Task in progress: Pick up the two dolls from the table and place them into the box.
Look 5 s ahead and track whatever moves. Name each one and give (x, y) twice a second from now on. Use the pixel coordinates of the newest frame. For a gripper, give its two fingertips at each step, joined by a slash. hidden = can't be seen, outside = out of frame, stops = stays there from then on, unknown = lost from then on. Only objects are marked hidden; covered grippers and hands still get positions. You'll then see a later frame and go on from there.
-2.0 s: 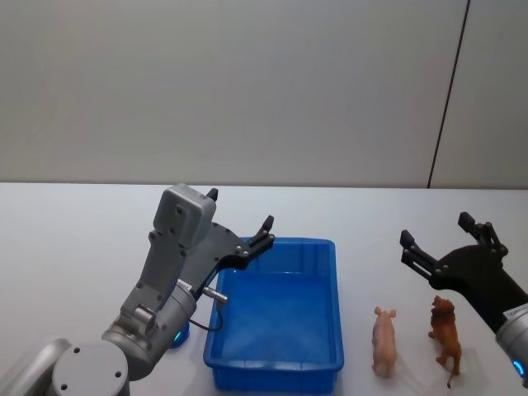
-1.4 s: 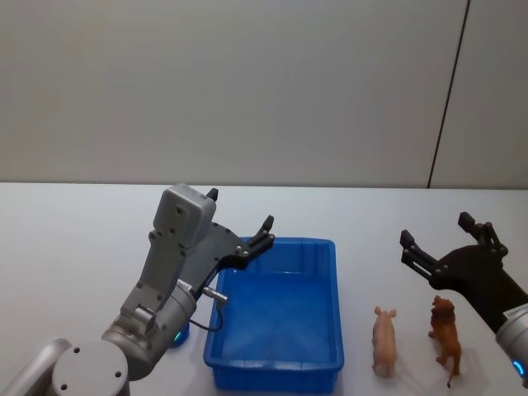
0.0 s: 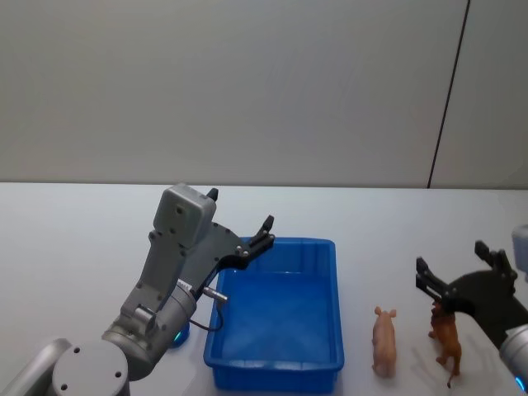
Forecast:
brown toy lion: (446, 334) (446, 334) (446, 334) (446, 334) (441, 330) (438, 307) (410, 267) (359, 264) (305, 299) (243, 329) (249, 331)
robot's right gripper: (418, 267)/(473, 250) (422, 304)/(475, 287) (426, 334)/(479, 320) (425, 349)/(467, 340) (430, 338)/(448, 335) (427, 314)/(444, 311) (403, 278)/(420, 272) (342, 267)/(358, 260) (300, 281)/(320, 270) (286, 287)/(326, 265) (319, 282)/(367, 263)

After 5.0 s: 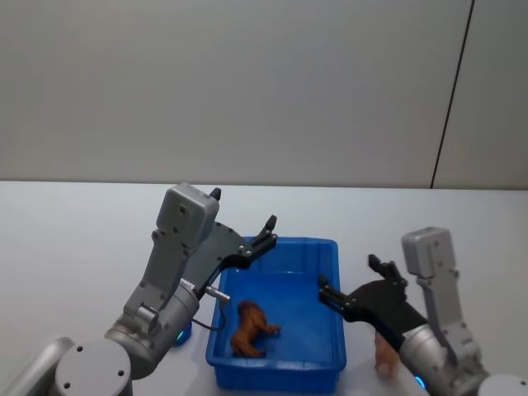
pink toy pig: (384, 342) (384, 342) (384, 342) (384, 342) (384, 342) (382, 338) (381, 316) (373, 273) (344, 253) (322, 274) (299, 296)
robot's right gripper: (319, 282)/(367, 263) (358, 301)/(409, 285) (369, 328)/(420, 312) (366, 345)/(416, 328) (361, 347)/(405, 332) (368, 345)/(389, 338) (370, 326)/(389, 321) (362, 278)/(381, 272) (319, 258)/(337, 250) (270, 272)/(302, 254) (281, 269)/(326, 247)

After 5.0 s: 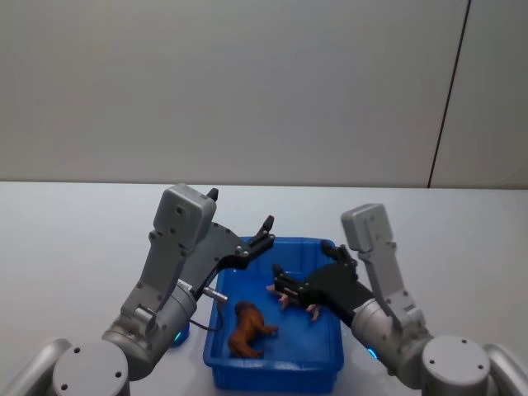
round blue toy: (173, 328) (173, 328) (173, 328) (173, 328) (173, 328) (173, 328) (173, 328) (173, 328) (173, 328) (171, 326) (170, 316)
robot's left gripper: (213, 191)/(266, 217) (213, 191)/(266, 217) (213, 192)/(265, 217) (193, 206)/(246, 227) (163, 234)/(214, 250) (147, 265)/(196, 278) (143, 284)/(190, 296) (145, 295)/(191, 308) (149, 301)/(189, 312) (160, 306)/(179, 312) (164, 300)/(174, 303)
robot's right gripper: (281, 269)/(326, 247) (335, 260)/(384, 244) (359, 259)/(410, 246) (367, 259)/(419, 247) stops

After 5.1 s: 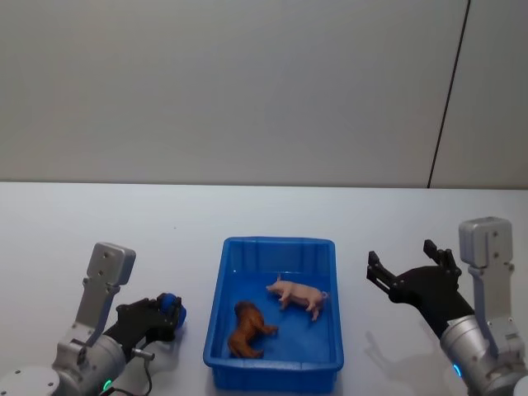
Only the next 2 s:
round blue toy: (170, 314) (180, 271) (221, 288) (270, 319) (299, 338)
robot's left gripper: (164, 295)/(173, 298) (176, 251)/(183, 254) (211, 224)/(216, 227) (251, 216)/(265, 229) (278, 211)/(306, 245)

